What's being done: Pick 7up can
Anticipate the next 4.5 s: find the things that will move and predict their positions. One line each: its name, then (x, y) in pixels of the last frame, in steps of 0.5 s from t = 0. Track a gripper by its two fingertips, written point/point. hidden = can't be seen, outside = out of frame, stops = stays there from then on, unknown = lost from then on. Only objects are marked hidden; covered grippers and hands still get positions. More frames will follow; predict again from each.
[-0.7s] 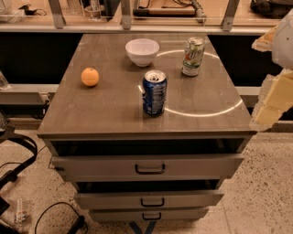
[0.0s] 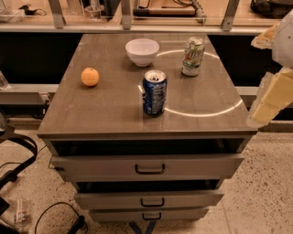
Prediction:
green and white 7up can: (193, 57) (193, 57) (193, 57) (193, 57) (193, 57) (193, 57) (194, 56) (193, 55) (191, 55) (191, 49)
robot gripper: (251, 123)/(252, 43) (235, 100)/(249, 34) (219, 76)/(246, 25) (206, 60)/(240, 21) (198, 60)/(230, 27) (190, 60)/(219, 34) (187, 58)/(206, 41) (186, 57)/(197, 46) (184, 57)/(195, 46) (184, 51)/(195, 40)

